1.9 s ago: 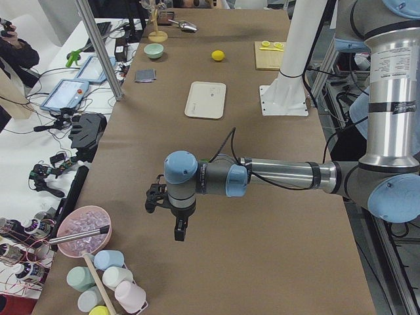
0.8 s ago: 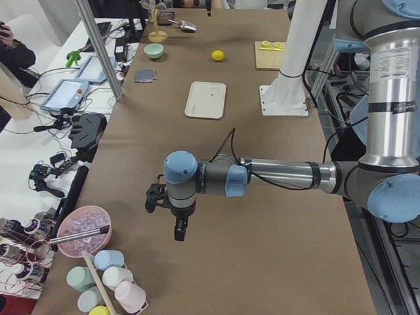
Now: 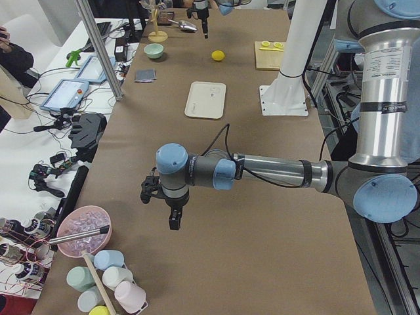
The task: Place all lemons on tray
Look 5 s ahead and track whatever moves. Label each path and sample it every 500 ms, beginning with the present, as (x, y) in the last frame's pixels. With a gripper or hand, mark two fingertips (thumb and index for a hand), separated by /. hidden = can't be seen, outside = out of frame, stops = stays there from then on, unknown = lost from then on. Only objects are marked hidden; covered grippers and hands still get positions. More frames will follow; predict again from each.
yellow lemon: (218, 56) (218, 56) (218, 56) (218, 56) (218, 56) (217, 56) (216, 56) (215, 56) (213, 60) (211, 67) hidden
green lemon: hidden hidden (205, 165) (205, 165) (205, 165) (205, 165) (205, 165) (205, 165) (206, 164) (207, 162) (203, 146)
operator's hand: (5, 29)/(1, 32) (5, 29)/(1, 32) (5, 29)/(1, 32) (6, 29)/(1, 33) (6, 30)/(1, 33) (6, 30)/(1, 34) (5, 31)/(1, 34) (4, 31)/(1, 35) (3, 34)/(1, 38) (3, 38)/(1, 41) (3, 39)/(1, 42)
robot's left gripper: (177, 226)/(181, 204) (169, 197)/(173, 178) (172, 173)/(175, 157) (183, 167)/(186, 152) (190, 171)/(192, 155) (193, 171)/(196, 156) (198, 173)/(200, 157) (203, 172)/(204, 157) (205, 172)/(206, 157) (207, 169)/(207, 160) (204, 155)/(205, 146)
robot's right gripper: (206, 38)/(207, 33) (213, 47)/(212, 41) (216, 52)/(215, 46) (216, 55)/(215, 49) (216, 58)/(214, 51) (219, 61)/(217, 55) (219, 60)/(218, 55) (218, 59)/(217, 55) (214, 64)/(212, 60) (214, 70)/(210, 67) (213, 81)/(207, 79)

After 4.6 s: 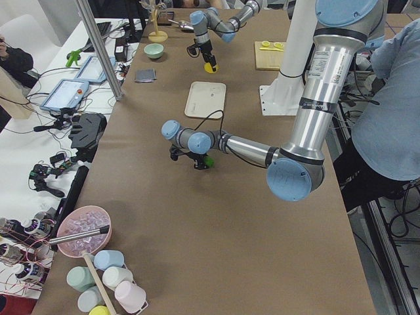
yellow lemon: (211, 68) hidden hidden hidden hidden hidden hidden hidden (222, 87) stops
green lemon: (207, 161) (202, 143) (197, 125) (195, 111) (198, 106) (202, 101) (204, 100) (204, 102) (204, 104) hidden hidden
operator's hand: (3, 39)/(1, 42) (3, 39)/(1, 42) (3, 39)/(1, 42) (3, 38)/(1, 41) (5, 33)/(1, 37) (7, 29)/(1, 32) (8, 27)/(2, 30) stops
robot's left gripper: (207, 168)/(207, 159) (203, 151)/(203, 142) (194, 131)/(196, 122) (194, 114)/(196, 105) (198, 107)/(200, 99) (201, 104)/(203, 97) (203, 105)/(205, 97) (202, 110)/(206, 97) (189, 107)/(193, 94) (164, 123)/(171, 110) (156, 165)/(165, 151)
robot's right gripper: (214, 72)/(210, 69) (213, 82)/(206, 81) (211, 83)/(204, 82) (206, 78)/(197, 76) (200, 70)/(192, 68) (202, 61)/(195, 59) (215, 48)/(208, 46) (215, 37)/(210, 34) (217, 30)/(214, 26) (214, 22)/(212, 17) (210, 15)/(209, 9)

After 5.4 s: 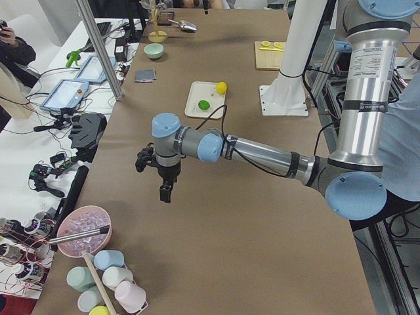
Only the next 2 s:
robot's left gripper: (168, 202)/(174, 184) (185, 226)/(189, 203) (187, 230)/(191, 207) stops

